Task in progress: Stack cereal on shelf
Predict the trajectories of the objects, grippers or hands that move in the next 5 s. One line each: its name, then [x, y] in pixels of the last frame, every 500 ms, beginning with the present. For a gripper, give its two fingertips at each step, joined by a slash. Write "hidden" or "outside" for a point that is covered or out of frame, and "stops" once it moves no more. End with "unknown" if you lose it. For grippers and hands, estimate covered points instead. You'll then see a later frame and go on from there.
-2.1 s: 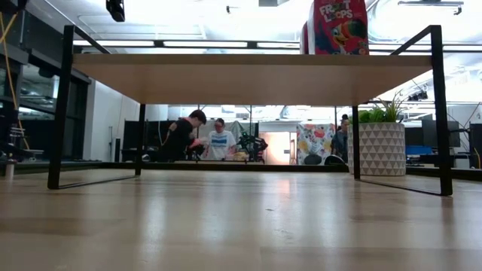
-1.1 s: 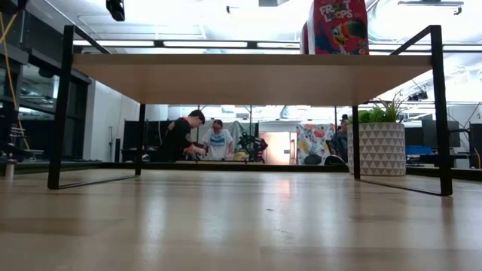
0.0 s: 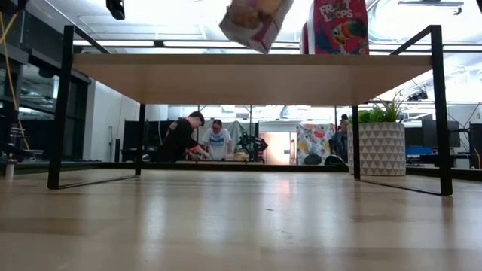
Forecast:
purple Raisin Bran box: [260, 12] [268, 22] [270, 27] [266, 32] stops
robot's right gripper: outside/[265, 4] [264, 29]/[270, 36] [263, 30]/[269, 36] [260, 29]/[270, 38] [258, 27]/[268, 39] [265, 27]/[273, 39] outside/[277, 15] outside outside outside outside

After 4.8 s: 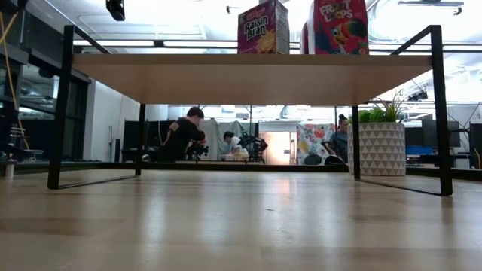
robot's right gripper: outside [324, 9]/[324, 9] [260, 11]/[260, 11] [235, 17]/[235, 17] [254, 48]/[254, 48] [257, 53]/[257, 53] [254, 32]/[254, 32] outside [359, 2]/[359, 2] [346, 23]/[346, 23] [349, 31]/[349, 31]

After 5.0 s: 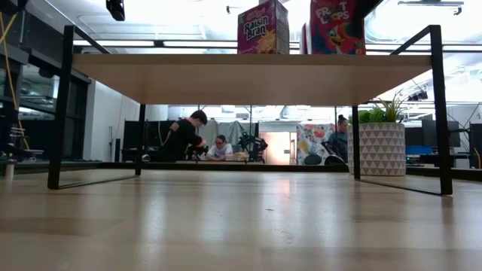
robot's left gripper: outside outside outside outside [203, 5]/[203, 4] [245, 20]/[246, 14] [266, 49]/[266, 49] [271, 50]/[271, 49] [273, 46]/[273, 46] outside [223, 45]/[223, 45]
robot's right gripper: [349, 31]/[349, 31] [385, 10]/[385, 10] [412, 27]/[412, 27] outside outside outside outside outside outside outside outside

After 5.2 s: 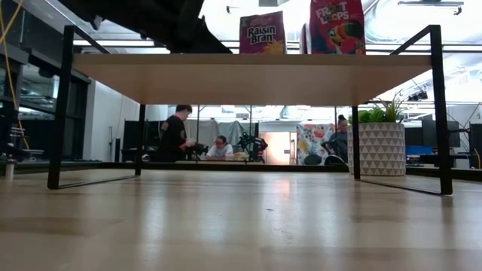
robot's left gripper: [229, 53]/[229, 53] [233, 53]/[233, 53] [238, 61]/[238, 61] [241, 58]/[241, 58] [240, 59]/[240, 59] [208, 17]/[208, 17] outside outside stops

